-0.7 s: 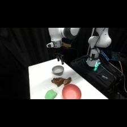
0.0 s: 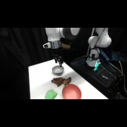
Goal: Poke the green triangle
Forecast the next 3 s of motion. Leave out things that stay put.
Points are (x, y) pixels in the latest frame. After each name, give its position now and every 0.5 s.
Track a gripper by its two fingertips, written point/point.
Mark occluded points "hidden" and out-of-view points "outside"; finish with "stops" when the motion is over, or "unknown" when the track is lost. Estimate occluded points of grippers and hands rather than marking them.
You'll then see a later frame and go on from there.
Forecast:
black robot gripper: (56, 63)/(61, 67) (51, 69)/(55, 74) (48, 74)/(50, 78) (47, 82)/(48, 84) (49, 90)/(50, 91) (50, 93)/(50, 95) (48, 92)/(49, 93)

